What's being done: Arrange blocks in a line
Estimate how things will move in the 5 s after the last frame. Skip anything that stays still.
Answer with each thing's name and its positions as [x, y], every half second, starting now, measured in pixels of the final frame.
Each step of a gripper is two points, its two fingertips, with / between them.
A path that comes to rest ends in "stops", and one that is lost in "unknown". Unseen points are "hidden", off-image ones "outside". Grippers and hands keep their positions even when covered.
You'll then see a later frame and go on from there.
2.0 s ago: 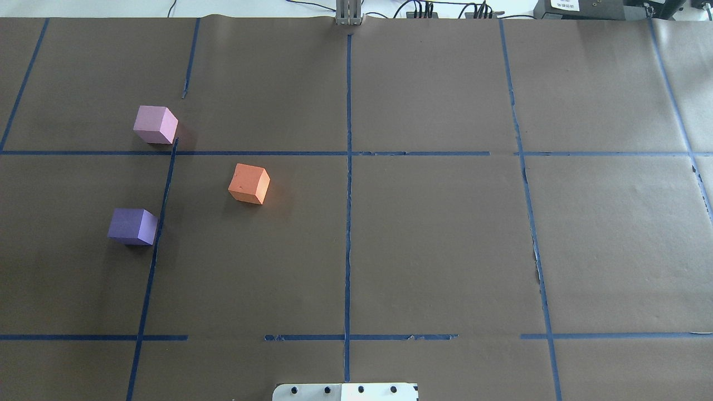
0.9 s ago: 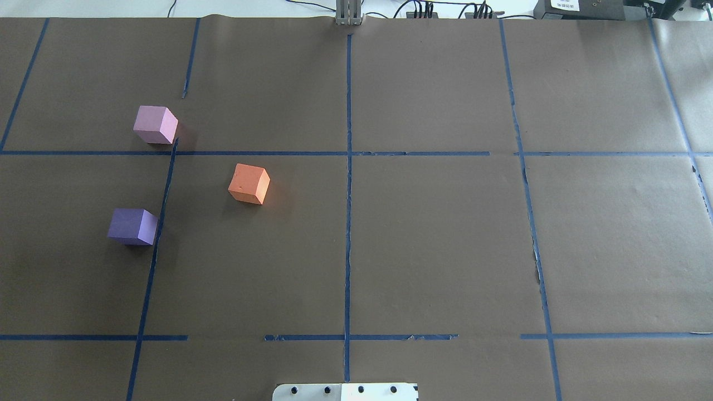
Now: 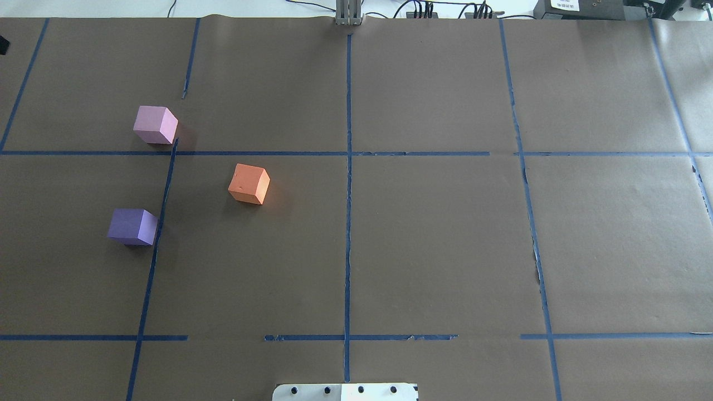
orange block: [250, 184] [250, 184] [250, 184] [250, 184] [250, 184] [249, 184] [248, 184] [248, 183] [248, 183] [247, 182] [222, 178]
robot's left gripper: outside/[4, 50] [131, 117]/[183, 121] [196, 145]/[242, 148] [227, 164]/[270, 168] [226, 168]/[268, 171] [224, 167]/[265, 170] [223, 171]/[263, 174] [226, 175]/[266, 179] [229, 184]/[268, 188] [238, 186]/[262, 189] [210, 182]/[235, 181]

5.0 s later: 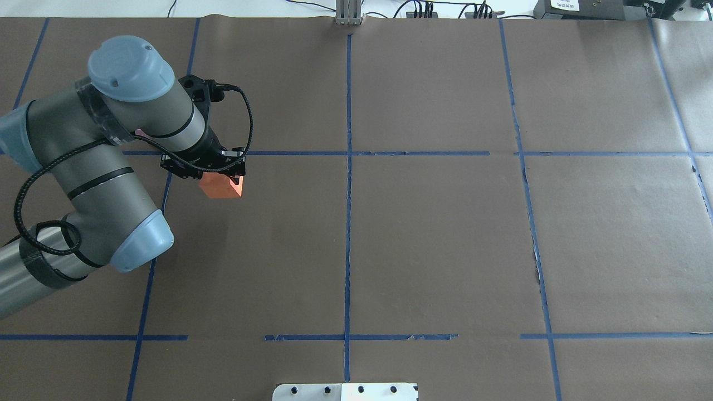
orange block: [222, 178] [182, 171] [145, 165] [141, 170] [140, 172] [141, 173] stops
robot's left gripper: [210, 182]/[235, 181] [153, 164]/[179, 164] [134, 169]/[158, 170] [129, 175]/[153, 176] [129, 176]/[153, 177] [129, 177]/[153, 178] [126, 175]/[157, 177] [121, 172]/[163, 174] [105, 134]/[149, 138] outside/[41, 79] outside

